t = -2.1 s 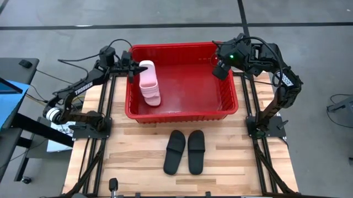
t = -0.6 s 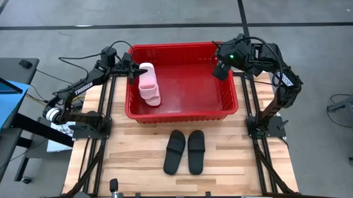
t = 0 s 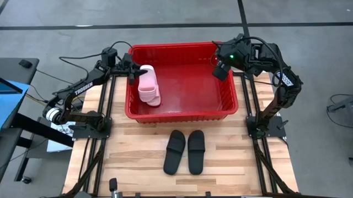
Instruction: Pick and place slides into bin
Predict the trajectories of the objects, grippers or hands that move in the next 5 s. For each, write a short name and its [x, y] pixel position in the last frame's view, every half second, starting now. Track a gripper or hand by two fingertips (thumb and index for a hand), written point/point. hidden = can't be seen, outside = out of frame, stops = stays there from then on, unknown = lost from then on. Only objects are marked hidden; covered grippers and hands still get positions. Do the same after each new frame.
hand on the left: outside outside [105, 197]/[109, 191] [104, 197]/[109, 190] [104, 196]/[107, 188] [101, 195]/[106, 190] [105, 192]/[102, 187] [107, 190]/[100, 185] outside outside outside
robot's left gripper: [147, 69]/[147, 71] [146, 68]/[147, 70] [145, 66]/[146, 68] [145, 65]/[146, 68] [144, 64]/[145, 66] [143, 63]/[144, 65] [144, 63]/[145, 66] [143, 59]/[146, 64] [142, 58]/[145, 63] [139, 52]/[143, 57] [115, 45]/[118, 52]
robot's right gripper: [217, 58]/[222, 50] [217, 58]/[222, 50] [217, 58]/[223, 50] [217, 58]/[223, 50] [217, 58]/[223, 50] [217, 58]/[223, 50] [217, 58]/[223, 50] [217, 58]/[223, 50] [217, 58]/[223, 50] [217, 58]/[223, 50] [212, 68]/[216, 60]

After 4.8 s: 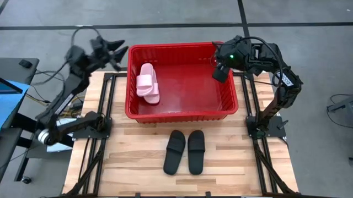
robot's left gripper: [125, 41]/[128, 46] [109, 49]/[112, 56] [99, 53]/[103, 60] [116, 50]/[119, 55] [152, 71]/[155, 79] [138, 86]/[141, 95] [133, 97]/[134, 105] [134, 103]/[133, 111] stops
robot's right gripper: [215, 62]/[220, 54] [210, 72]/[214, 63] [217, 75]/[220, 66] [228, 83]/[231, 75] [223, 91]/[226, 82] [223, 115]/[226, 107] [214, 141]/[218, 134] [207, 153]/[211, 146] [202, 154]/[205, 147] [201, 155]/[203, 148] [199, 148]/[201, 142]

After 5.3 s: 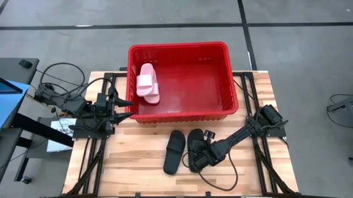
black slide sandal: [196, 151] [197, 156] [197, 160] [192, 150] [196, 112] [215, 75] [213, 73] [206, 74] [206, 76] [206, 77] [206, 79]
robot's left gripper: [135, 104]/[135, 113] [135, 104]/[135, 113] [135, 104]/[135, 113] [135, 105]/[135, 113] [135, 104]/[135, 112] [131, 93]/[133, 101] [127, 84]/[130, 92] [124, 80]/[129, 87] stops
robot's right gripper: [199, 146]/[199, 145] [201, 150]/[201, 150] [201, 150]/[201, 150] [195, 137]/[195, 136] [199, 98]/[199, 98] [224, 63]/[224, 63] [216, 62]/[216, 62] [205, 64]/[205, 64] [207, 70]/[207, 70] [207, 73]/[207, 73] [209, 74]/[209, 74]

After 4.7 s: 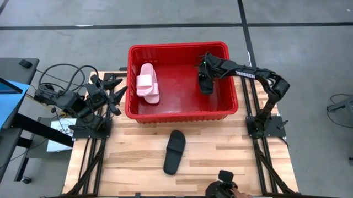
black slide sandal: [206, 78] [206, 81] [206, 83] stops
robot's left gripper: [123, 79]/[128, 86] [123, 79]/[128, 86] [123, 79]/[128, 86] [123, 79]/[128, 86] [123, 79]/[128, 86] [124, 80]/[128, 86] [126, 83]/[130, 90] [134, 102]/[136, 110] [142, 129]/[142, 136] [155, 140]/[155, 148] [166, 142]/[166, 149]
robot's right gripper: [207, 73]/[207, 73] [209, 75]/[209, 75] [210, 79]/[210, 77] [208, 82]/[209, 78] [208, 82]/[210, 74] [206, 67]/[209, 58] [210, 62]/[216, 51] [212, 87]/[218, 76] [212, 99]/[216, 88] [214, 100]/[218, 89] [216, 101]/[219, 89]

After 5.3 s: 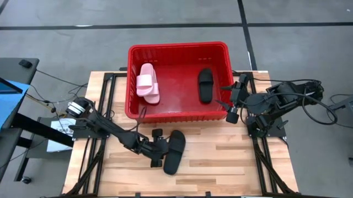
black slide sandal: [174, 152] [174, 151] [174, 153] [174, 155] [180, 152] [186, 145] [191, 129] [194, 114] [195, 101] [196, 88] [193, 59]
robot's left gripper: [168, 145]/[168, 152] [169, 139]/[170, 146] [169, 142]/[170, 145] [172, 149]/[172, 149] [180, 143]/[180, 143] [183, 134]/[183, 134] [186, 120]/[186, 120] [187, 101]/[187, 101] [191, 86]/[191, 86] [188, 79]/[188, 79] [181, 50]/[181, 50]
robot's right gripper: [216, 101]/[219, 89] [216, 101]/[219, 89] [216, 101]/[219, 89] [216, 100]/[219, 90] [219, 100]/[221, 91] [223, 105]/[225, 94] [223, 122]/[221, 111] [225, 125]/[225, 113] [215, 125]/[217, 118] [216, 115]/[219, 109] [223, 94]/[226, 89]

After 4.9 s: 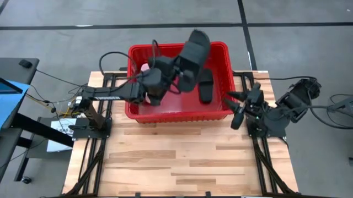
black slide sandal: [192, 61] [195, 52] [197, 52] [196, 60] [195, 67] [194, 71] [195, 71] [196, 71] [196, 72] [201, 68] [206, 59]
robot's left gripper: [181, 55]/[181, 55] [182, 45]/[182, 45] [185, 45]/[185, 45] [183, 49]/[183, 49] [186, 59]/[186, 59] [186, 62]/[186, 62] [187, 63]/[187, 63] [190, 64]/[190, 64] [184, 62]/[190, 67] [163, 71]/[172, 76] [129, 79]/[138, 89]
robot's right gripper: [222, 98]/[225, 93] [217, 84]/[222, 79] [203, 79]/[210, 72] [216, 63]/[223, 57] [214, 51]/[221, 46] [209, 55]/[215, 49] [208, 53]/[210, 51] [209, 52]/[209, 52] [208, 53]/[208, 53] [213, 49]/[213, 48] [216, 45]/[216, 45]

